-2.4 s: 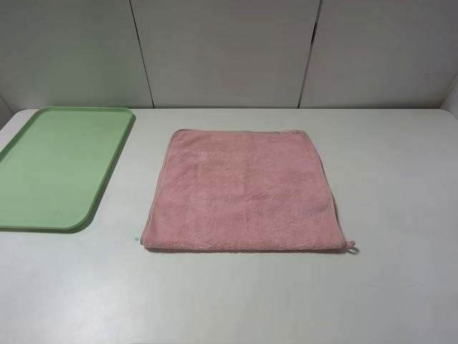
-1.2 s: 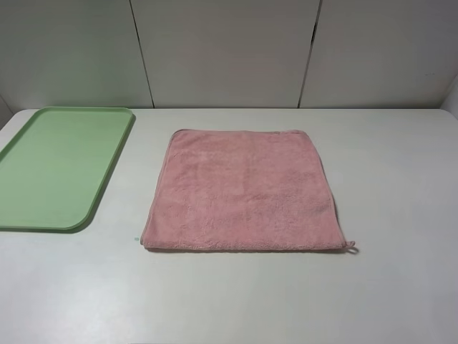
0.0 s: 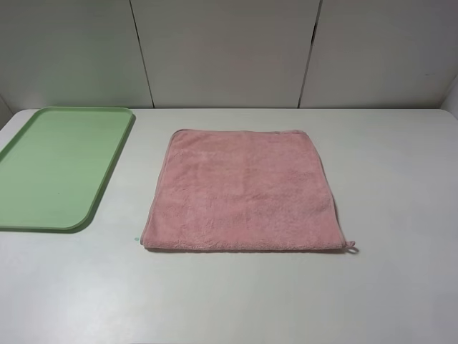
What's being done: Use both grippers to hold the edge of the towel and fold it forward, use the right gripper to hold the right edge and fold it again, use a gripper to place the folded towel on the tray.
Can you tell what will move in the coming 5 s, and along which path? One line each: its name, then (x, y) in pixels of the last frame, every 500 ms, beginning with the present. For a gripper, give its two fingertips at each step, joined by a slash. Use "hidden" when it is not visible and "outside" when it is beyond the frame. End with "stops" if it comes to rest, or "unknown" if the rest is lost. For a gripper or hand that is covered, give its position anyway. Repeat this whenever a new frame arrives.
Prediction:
left gripper: outside outside outside outside outside (78, 218)/(81, 141) (103, 230)/(109, 164) (127, 244)/(135, 185) (145, 261)/(157, 205) (153, 269)/(169, 217) (155, 264)/(171, 215)
right gripper: outside outside outside outside outside (378, 223)/(384, 143) (362, 237)/(359, 164) (347, 244)/(339, 176) (339, 246)/(332, 180) stops

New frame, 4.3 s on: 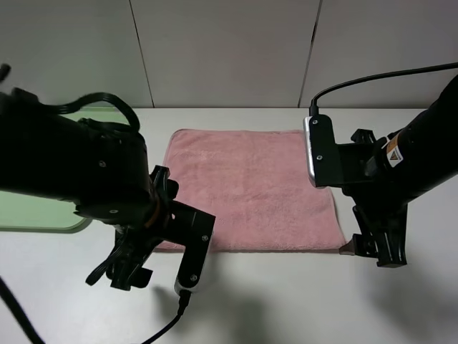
left gripper: (152, 271)/(169, 217) (154, 266)/(170, 216) (156, 261)/(171, 214) (159, 258)/(172, 214) (161, 258)/(173, 214) (162, 257)/(174, 214) (162, 257)/(174, 214) (162, 257)/(174, 214) (162, 257)/(174, 214) (162, 255)/(174, 216) (163, 253)/(173, 218)
right gripper: (339, 250)/(333, 184) (338, 249)/(332, 184) (338, 248)/(332, 183) (337, 248)/(332, 183) (336, 250)/(330, 187) (333, 255)/(327, 195) (321, 258)/(314, 205) (319, 268)/(312, 220) (321, 278)/(313, 232) (317, 276)/(310, 231) (312, 272)/(306, 229)

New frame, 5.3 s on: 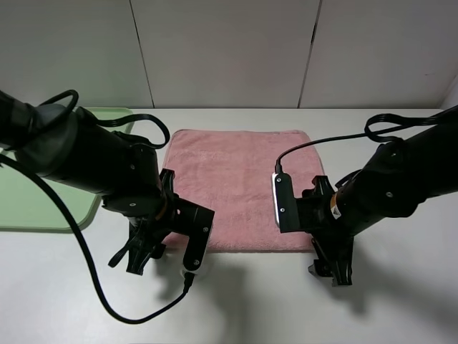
pink towel: (243, 189) (243, 190) (243, 190) (243, 191) (243, 192) (243, 191) (242, 188) (242, 187) (246, 192) (253, 202) (257, 207)
left gripper: (166, 246)/(171, 226) (168, 238)/(170, 233) (168, 238)/(170, 234) (168, 238)/(170, 234) (168, 238)/(170, 234) (165, 234)/(166, 229) (159, 225)/(160, 221) (154, 213)/(155, 209) (149, 207)/(150, 203) (148, 217)/(149, 212) (146, 213)/(146, 207)
right gripper: (309, 269)/(304, 227) (307, 266)/(304, 232) (304, 258)/(302, 239) (303, 251)/(301, 244) (302, 249)/(301, 244) (304, 242)/(303, 238) (308, 228)/(308, 224) (314, 217)/(315, 212) (330, 214)/(331, 208) (349, 218)/(350, 211) (356, 218)/(358, 211)

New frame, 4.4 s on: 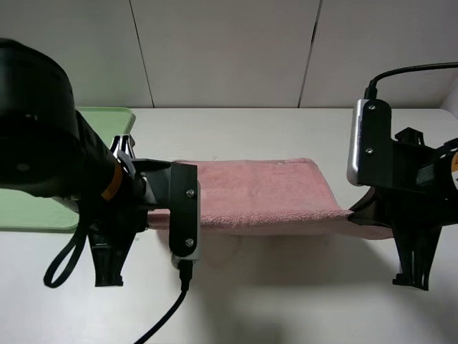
pink towel: (252, 201) (256, 206) (260, 211) (264, 214) (265, 214) (258, 216) (256, 218) (254, 219) (251, 218) (250, 218) (250, 210)
left gripper: (149, 218)/(150, 213) (146, 214)/(147, 208) (144, 209)/(143, 204) (146, 201)/(145, 196) (152, 186)/(151, 181) (154, 183)/(153, 178) (163, 180)/(162, 175) (172, 176)/(170, 171) (171, 181)/(169, 177) (175, 182)/(174, 178) (173, 175)/(171, 170)
right gripper: (347, 218)/(348, 211) (354, 218)/(356, 211) (362, 217)/(364, 210) (366, 215)/(369, 207) (364, 204)/(368, 196) (342, 197)/(345, 191) (338, 196)/(340, 190) (334, 195)/(336, 190) (325, 188)/(327, 184) (324, 184)/(326, 180) (320, 173)/(322, 169)

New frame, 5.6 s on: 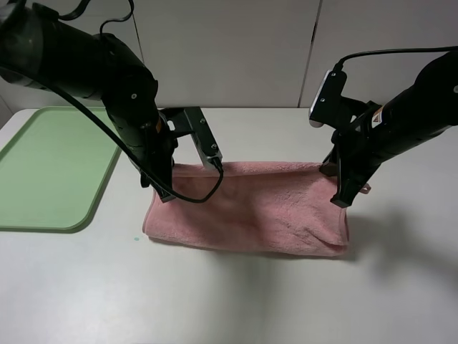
left gripper: (172, 173)/(171, 168) (172, 181)/(162, 150) (173, 182)/(162, 148) (173, 182)/(162, 146) (172, 183)/(158, 146) (167, 180)/(147, 147) (146, 157)/(121, 122) (110, 118)/(79, 74) outside outside outside
right gripper: (319, 170)/(321, 165) (324, 172)/(331, 159) (319, 177)/(331, 152) (314, 182)/(331, 145) (311, 185)/(333, 143) (311, 184)/(339, 144) (313, 180)/(345, 141) (314, 175)/(347, 137) (313, 173)/(348, 136) (311, 171)/(347, 135) (311, 169)/(346, 133)

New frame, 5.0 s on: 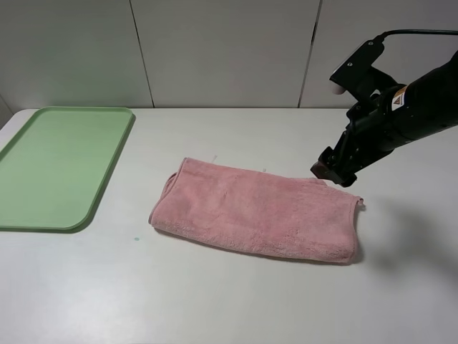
right gripper: (311, 169)/(346, 133) (311, 169)/(346, 133) (310, 168)/(347, 133) (309, 167)/(353, 139) (311, 176)/(368, 163) (317, 196)/(377, 194) (308, 212)/(364, 211) (315, 210)/(370, 210) (311, 221)/(362, 222) (309, 225)/(358, 226) (317, 223)/(340, 224)

